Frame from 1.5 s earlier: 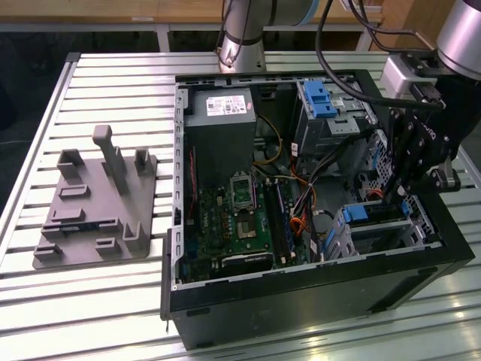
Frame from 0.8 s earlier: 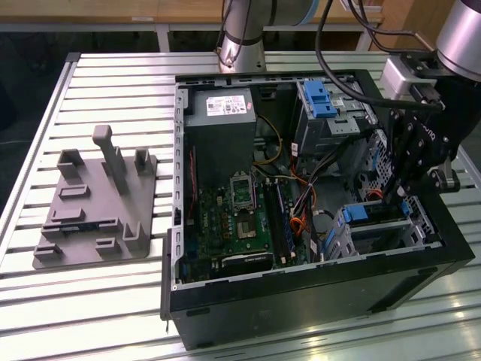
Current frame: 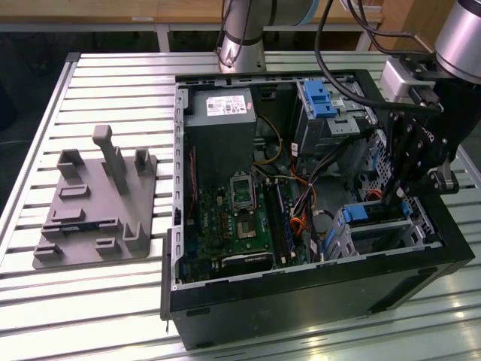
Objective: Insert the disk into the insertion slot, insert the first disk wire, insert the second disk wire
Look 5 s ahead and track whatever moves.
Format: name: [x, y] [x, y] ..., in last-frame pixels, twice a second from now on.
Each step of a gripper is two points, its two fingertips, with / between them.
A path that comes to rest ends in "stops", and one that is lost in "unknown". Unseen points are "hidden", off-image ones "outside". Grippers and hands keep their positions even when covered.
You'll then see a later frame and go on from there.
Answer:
gripper: [399, 179]/[402, 183] [399, 180]/[401, 183] [398, 180]/[401, 184] [398, 181]/[401, 184] [398, 182]/[400, 186] [398, 175]/[405, 184] [399, 157]/[416, 176] [401, 144]/[425, 171] stops

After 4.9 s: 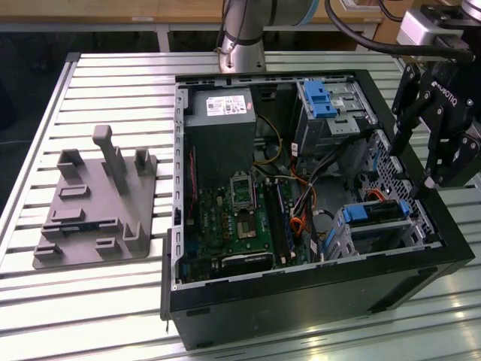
gripper: [401, 143]/[426, 171] [400, 142]/[425, 170] [397, 138]/[422, 164] [395, 135]/[421, 160] [399, 143]/[419, 159] [394, 143]/[412, 156] [384, 141]/[402, 155] [379, 145]/[397, 158] [377, 146]/[395, 159] [377, 147]/[397, 159] [372, 149]/[392, 162]

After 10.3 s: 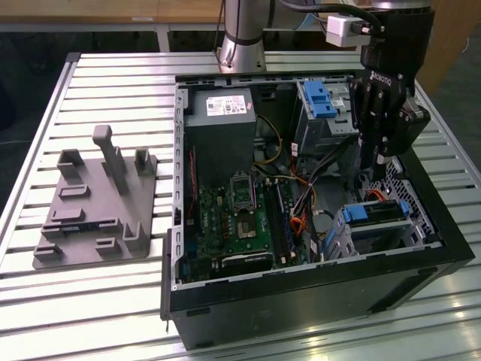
gripper: [371, 160]/[383, 167] [371, 161]/[383, 168] [371, 161]/[383, 168] [374, 164]/[381, 167] [376, 165]/[381, 167] [375, 166]/[380, 169] [375, 168]/[380, 170] [376, 169]/[378, 170] [376, 169]/[378, 170] [378, 169]/[380, 170] [384, 167]/[386, 168]

